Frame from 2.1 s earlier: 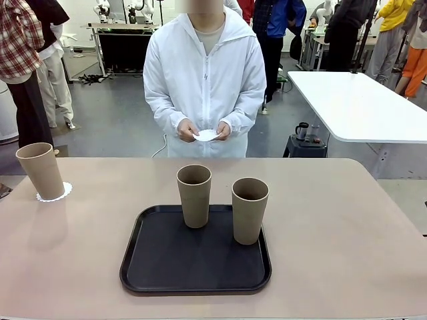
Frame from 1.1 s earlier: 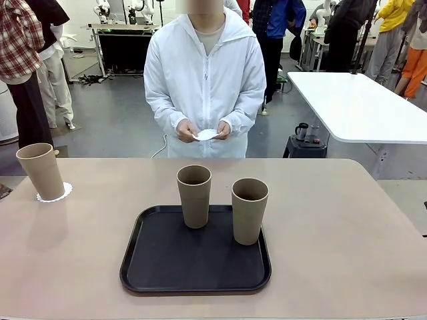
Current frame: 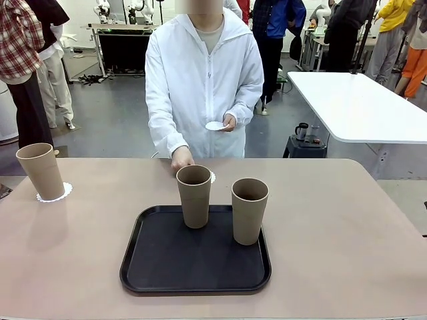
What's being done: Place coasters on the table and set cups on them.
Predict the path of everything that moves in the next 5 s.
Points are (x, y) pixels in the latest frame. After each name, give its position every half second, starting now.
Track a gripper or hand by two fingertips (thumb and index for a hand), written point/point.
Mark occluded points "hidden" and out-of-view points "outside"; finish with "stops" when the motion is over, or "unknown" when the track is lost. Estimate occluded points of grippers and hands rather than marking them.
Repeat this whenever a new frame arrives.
white paper coaster: (216, 126) (207, 129) (197, 133) (194, 135) (199, 135) (205, 135) (207, 135) stops
hand on the left: (193, 170)/(187, 175) (190, 156)/(186, 161) (187, 142)/(184, 147) (188, 134)/(186, 139) (193, 134)/(191, 139) (199, 135)/(196, 139) (201, 135)/(199, 139) stops
hand on the right: (223, 125)/(221, 130) (213, 128)/(211, 133) (202, 131)/(201, 137) (198, 133)/(197, 139) (204, 133)/(202, 138) (209, 133)/(208, 138) (212, 133)/(211, 138) stops
robot's left gripper: outside outside outside outside outside outside outside outside (22, 134)/(21, 134) (59, 161)/(52, 153) (84, 186)/(78, 173)

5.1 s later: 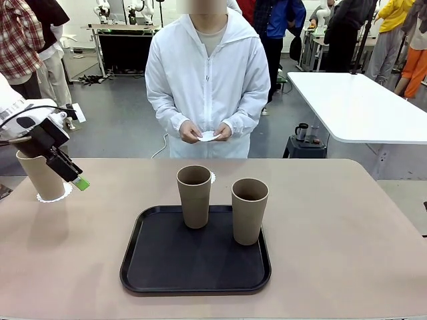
robot's left gripper: (85, 188)/(79, 175) (84, 188)/(78, 177) (98, 188)/(94, 177) (139, 185)/(143, 167) (150, 195)/(160, 172) (155, 192)/(163, 171) (161, 192)/(167, 171) (165, 206)/(171, 185) (169, 212)/(175, 189) (179, 218)/(183, 195) (185, 218)/(189, 196)

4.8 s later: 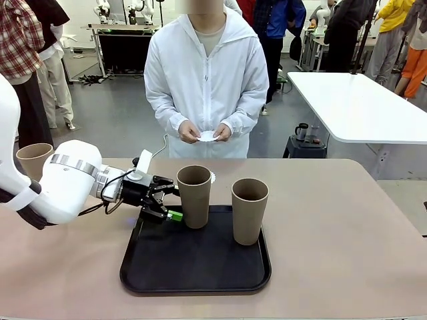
tall brown cup: (195, 197) (195, 197) (196, 196) (196, 191) (193, 169) (189, 137) (189, 141) (195, 147) (202, 140) (201, 143) (201, 150)
robot's left gripper: (182, 218)/(186, 195) (189, 220)/(194, 197) (199, 220)/(204, 198) (200, 218)/(204, 199) (198, 191)/(201, 172) (196, 163)/(198, 145) (195, 166)/(197, 149) (200, 166)/(201, 153) (206, 159)/(206, 146) (207, 159)/(206, 146) (204, 169)/(205, 155)

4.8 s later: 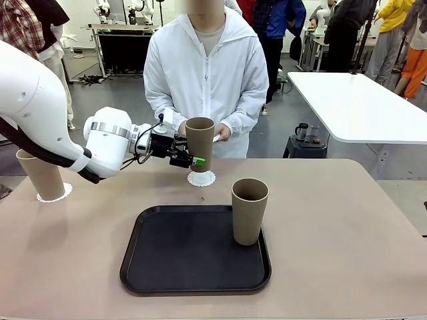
tall brown cup: (200, 145) (201, 152) (202, 154) (202, 156) (201, 156) (200, 156) stops
robot's left gripper: (205, 163)/(205, 150) (207, 171)/(208, 156) (207, 172)/(208, 157) (206, 174)/(207, 159) (204, 175)/(205, 160) (202, 174)/(202, 158) (192, 173)/(192, 158) (174, 162)/(174, 148) (150, 143)/(148, 127) (142, 137)/(137, 121) (142, 138)/(137, 123)

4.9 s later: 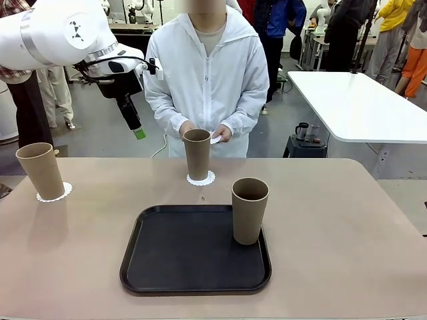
white paper coaster: (209, 137) (209, 137) (209, 137) (209, 137) (210, 137) (210, 137) (211, 137) (211, 137) (244, 141) (314, 180) (336, 193)
hand on the right: (212, 137)/(217, 141) (212, 137)/(217, 141) (212, 137)/(217, 141) (213, 137)/(217, 142) (213, 137)/(217, 142) (214, 137)/(218, 141) (215, 137)/(219, 141) (215, 136)/(219, 141) (252, 140)/(249, 145) (315, 174)/(321, 173) (331, 182)/(339, 183)
robot's left gripper: (142, 138)/(137, 123) (142, 138)/(137, 123) (125, 153)/(111, 140) (86, 177)/(67, 164) (69, 131)/(61, 139) (1, 114)/(12, 139) outside outside stops

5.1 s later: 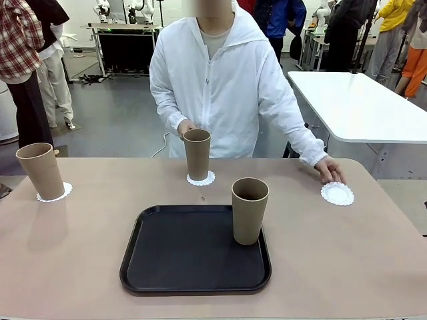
hand on the left: (197, 131)/(193, 137) (192, 132)/(189, 139) (188, 132)/(186, 140) (185, 138)/(184, 145) (181, 150)/(179, 156) (172, 160)/(168, 168) stops
hand on the right: (332, 182)/(339, 183) (277, 163)/(281, 166) (223, 144)/(222, 149) (203, 141)/(201, 146) (216, 151)/(217, 158) (236, 161)/(239, 169) stops
robot's right gripper: outside outside (399, 192)/(403, 172) (351, 167)/(351, 174) (325, 155)/(322, 171) (326, 153)/(323, 169) (322, 152)/(323, 173) (299, 164)/(305, 188) (287, 173)/(293, 195) (287, 173)/(293, 195) (277, 173)/(285, 193)

